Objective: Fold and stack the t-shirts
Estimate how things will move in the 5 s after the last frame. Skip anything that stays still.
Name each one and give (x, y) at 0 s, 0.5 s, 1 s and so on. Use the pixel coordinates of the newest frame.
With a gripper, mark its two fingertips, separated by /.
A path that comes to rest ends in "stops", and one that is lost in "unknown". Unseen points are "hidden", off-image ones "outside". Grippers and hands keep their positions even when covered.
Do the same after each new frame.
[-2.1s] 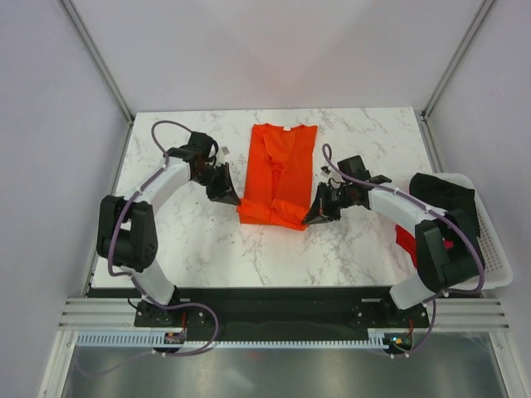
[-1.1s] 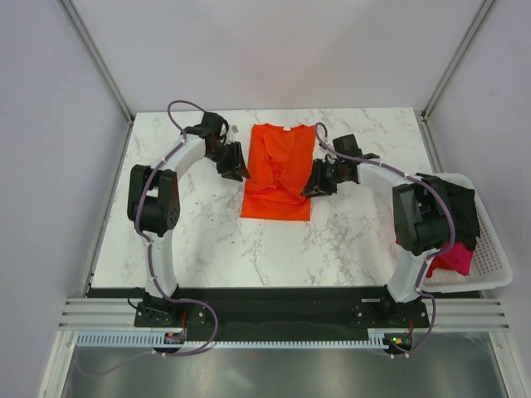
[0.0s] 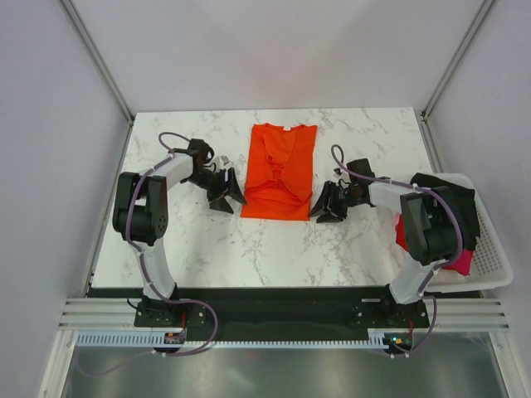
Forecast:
orange t-shirt: (280, 173) (280, 173) (280, 173) (279, 174) (279, 176) (279, 177) (279, 174) (280, 169) (280, 168) (280, 155) (280, 156)
robot's left gripper: (234, 212)/(246, 204) (236, 216)/(247, 209) (241, 216)/(248, 212) (245, 214)/(245, 214) (247, 216)/(247, 216) (248, 216)/(248, 216) (248, 213)/(248, 213) (247, 196)/(247, 196) (247, 188)/(247, 188) (245, 140)/(255, 138) (239, 157)/(251, 153)
robot's right gripper: (309, 216)/(316, 220) (304, 214)/(311, 219) (301, 214)/(307, 218) (304, 219)/(311, 223) (305, 222)/(313, 226) (305, 222)/(310, 226) (307, 223)/(307, 223) (314, 200)/(314, 200) (312, 192)/(312, 192) (304, 133)/(311, 135) (301, 145)/(308, 148)

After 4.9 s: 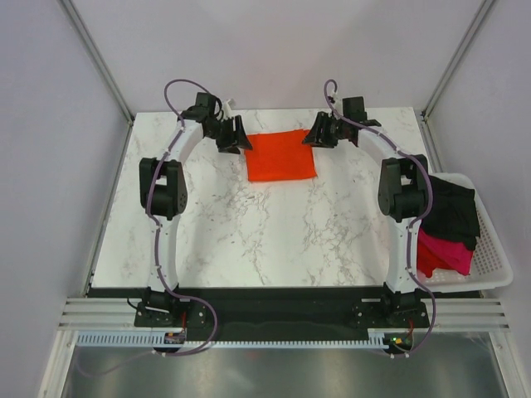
orange t-shirt: (280, 156) (280, 156) (275, 155) (232, 151) (188, 147) (172, 166) (150, 214) (138, 233) (127, 241) stops
robot's left gripper: (241, 152)/(252, 149) (248, 166)/(257, 160) (260, 160)/(260, 160) (191, 144)/(191, 144) (160, 152)/(160, 152) (152, 179)/(152, 179) (122, 223)/(122, 223) (108, 248)/(108, 248) (95, 245)/(95, 245) (80, 205)/(104, 217) (172, 143)/(196, 150)
robot's right gripper: (303, 143)/(310, 145) (300, 156)/(306, 158) (305, 154)/(312, 154) (331, 144)/(339, 144) (332, 154)/(340, 153) (332, 159)/(340, 159) (330, 163)/(337, 162) (327, 166)/(334, 166) (327, 170)/(333, 169) (327, 168)/(333, 167) (329, 146)/(350, 140)

